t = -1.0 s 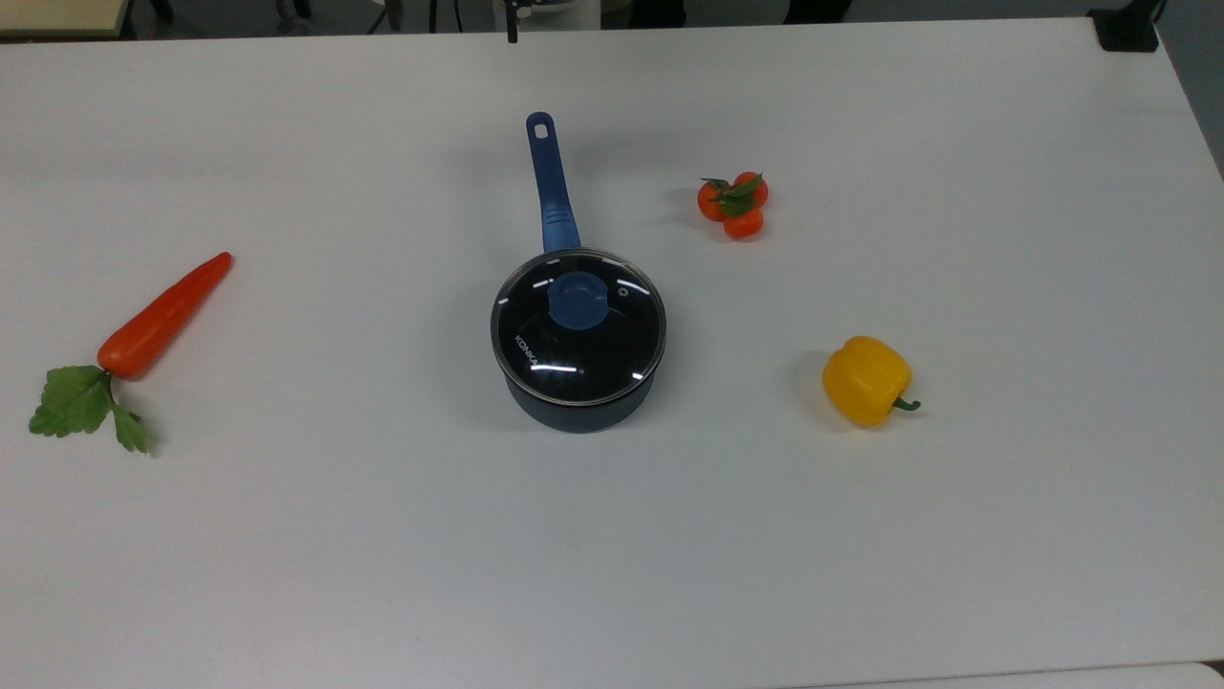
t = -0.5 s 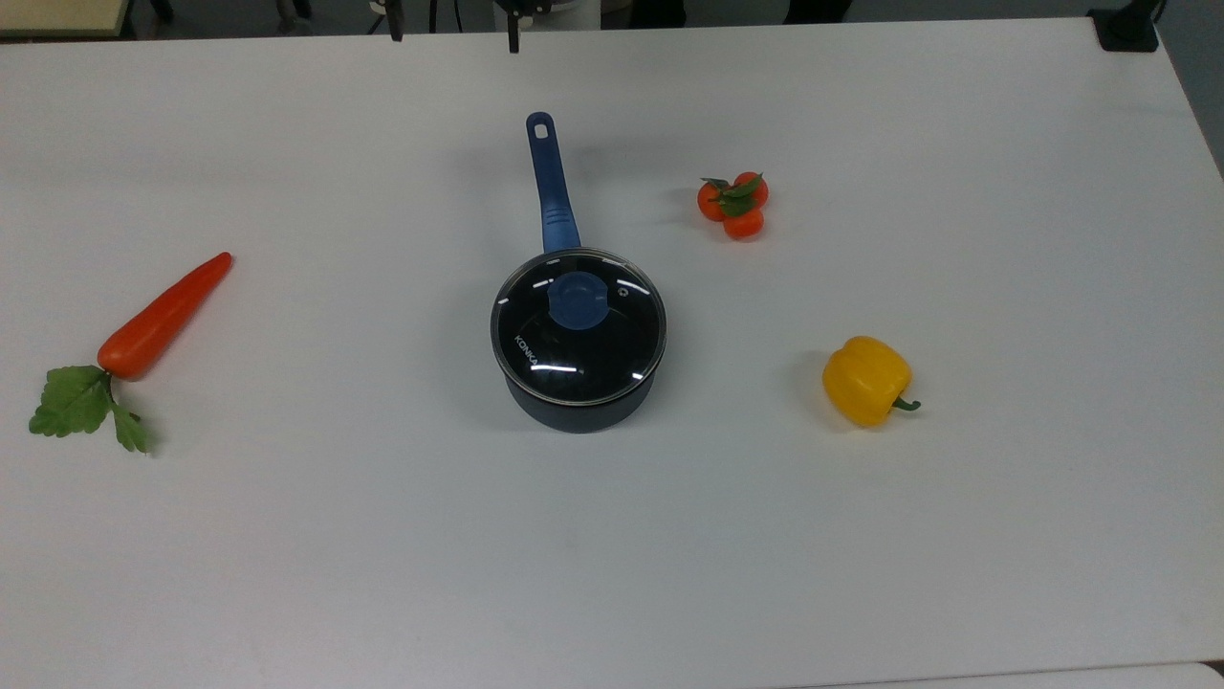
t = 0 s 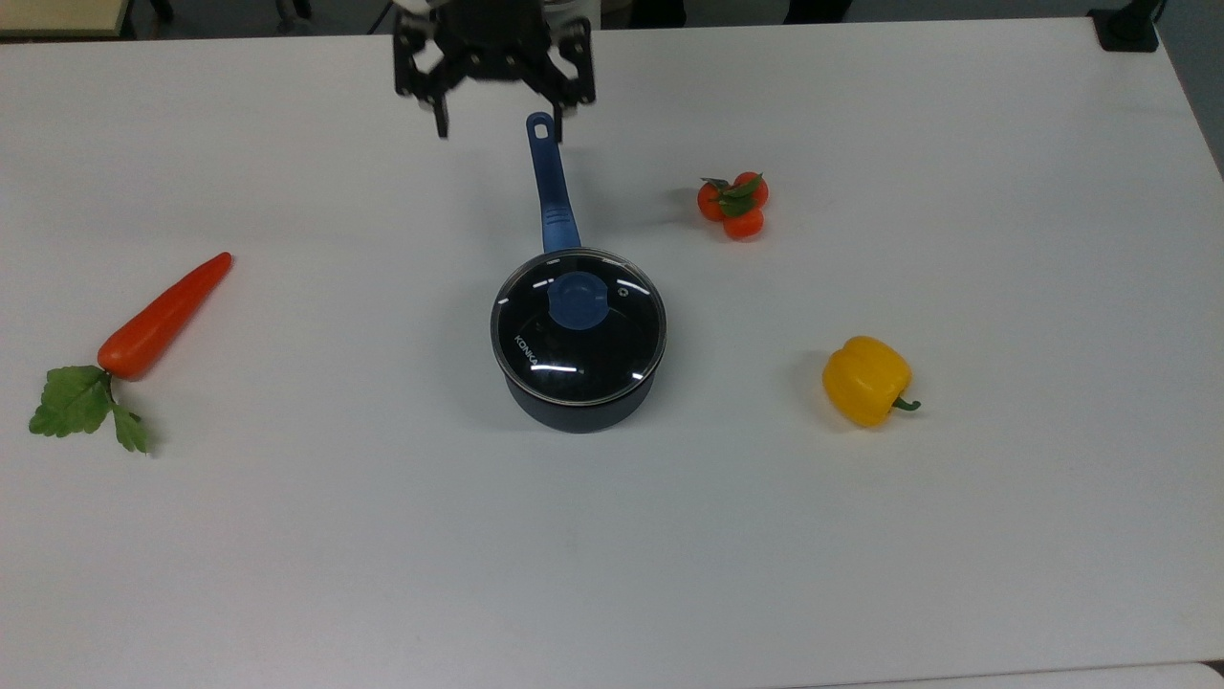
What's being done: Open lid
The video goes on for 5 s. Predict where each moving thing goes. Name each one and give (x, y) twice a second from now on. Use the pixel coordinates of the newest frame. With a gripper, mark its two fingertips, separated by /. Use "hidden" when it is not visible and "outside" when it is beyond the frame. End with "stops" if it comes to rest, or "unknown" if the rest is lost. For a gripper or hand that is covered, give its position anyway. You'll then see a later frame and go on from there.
glass lid with blue knob: (578, 325) (578, 325) (578, 325) (578, 325) (578, 325) (578, 325) (578, 327) (578, 327) (573, 310) (484, 248) (367, 238)
gripper: (452, 135)/(555, 139) (513, 263)/(609, 259) (517, 287)/(610, 280) (523, 295)/(612, 288) (528, 299)/(609, 293) (534, 305)/(608, 300) (537, 306)/(611, 300) (547, 308)/(607, 303) (546, 296)/(605, 292) (460, 223)/(524, 225) (323, 207)/(383, 213)

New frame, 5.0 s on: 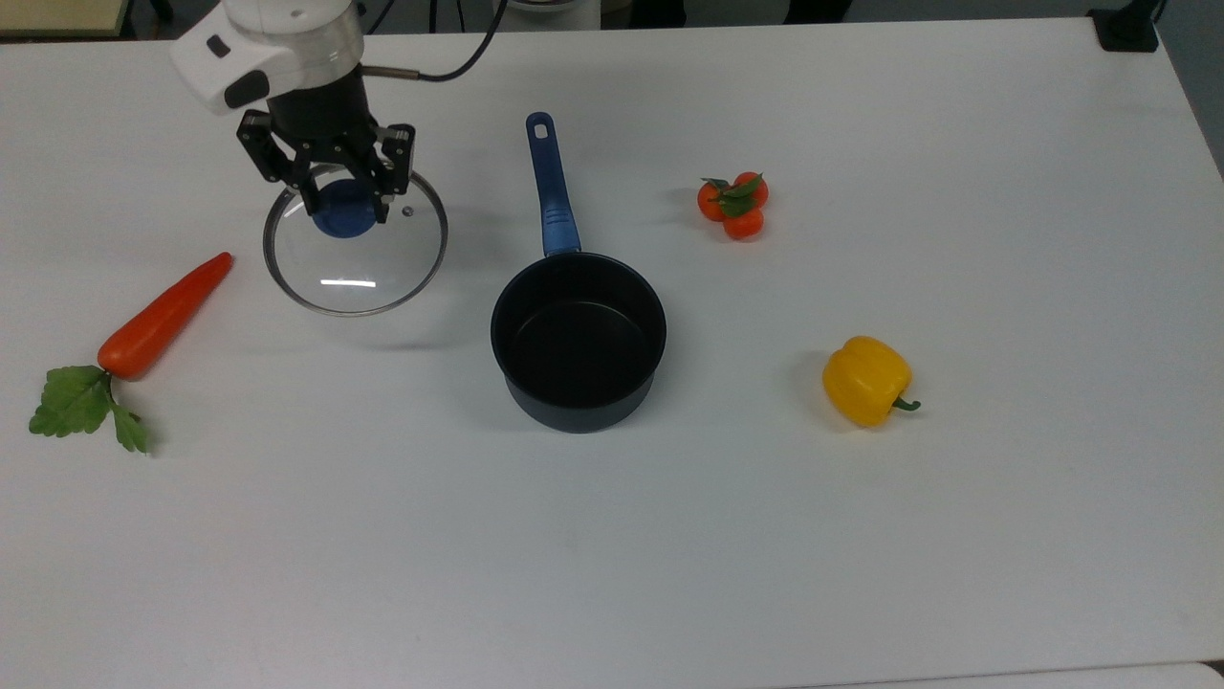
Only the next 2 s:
glass lid with blue knob: (356, 237) (373, 266) (380, 277) stops
gripper: (320, 211)/(379, 217) (340, 241)/(394, 247) (350, 256)/(402, 261) (337, 242)/(418, 250) (342, 181)/(436, 187)

